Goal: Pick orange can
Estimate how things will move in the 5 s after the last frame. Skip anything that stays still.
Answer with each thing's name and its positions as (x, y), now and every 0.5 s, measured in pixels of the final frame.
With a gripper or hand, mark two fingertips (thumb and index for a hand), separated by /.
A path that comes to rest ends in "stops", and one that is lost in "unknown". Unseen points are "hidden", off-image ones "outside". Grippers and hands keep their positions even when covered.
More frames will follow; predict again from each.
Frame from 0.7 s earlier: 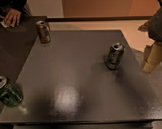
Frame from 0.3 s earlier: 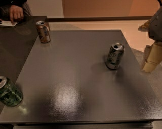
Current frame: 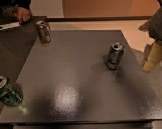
robot gripper: (144, 71)/(139, 29) (128, 62)/(132, 26) (113, 53)/(120, 24) (99, 45)/(106, 23) (85, 37)/(93, 22) (73, 35)/(82, 21) (63, 35)/(72, 21) (55, 37)/(64, 24) (50, 40)/(59, 26) (47, 40)/(55, 27) (45, 36)/(51, 23)
human hand on the right: (18, 20)/(20, 25) (13, 20)/(15, 24) (12, 20)/(13, 23) (12, 21)/(12, 24) (12, 21)/(12, 24) (10, 20)/(12, 23) (7, 18)/(12, 22) (5, 15)/(11, 22) (4, 13)/(9, 21) (5, 13)/(8, 21) (9, 18)/(10, 21)

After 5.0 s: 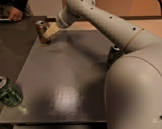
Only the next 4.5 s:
orange can: (43, 32) (43, 32) (43, 32) (43, 32) (43, 32) (45, 31) (49, 28) (53, 24) (59, 18) (63, 14)
robot gripper: (45, 36)/(51, 23) (42, 34)/(48, 21) (38, 34)/(45, 21) (35, 35)/(43, 22) (36, 35)/(42, 25) (39, 31)/(44, 26) (43, 28)/(47, 23) (48, 24)/(52, 19) (54, 19)/(57, 14) (58, 15)/(61, 11)
human hand on the right: (9, 18)/(10, 21) (9, 19)/(11, 22) (8, 19)/(11, 22) (8, 19)/(11, 23) (7, 20)/(11, 23) (11, 20)/(13, 23) (12, 21)/(14, 23) (12, 21)/(14, 23) outside outside

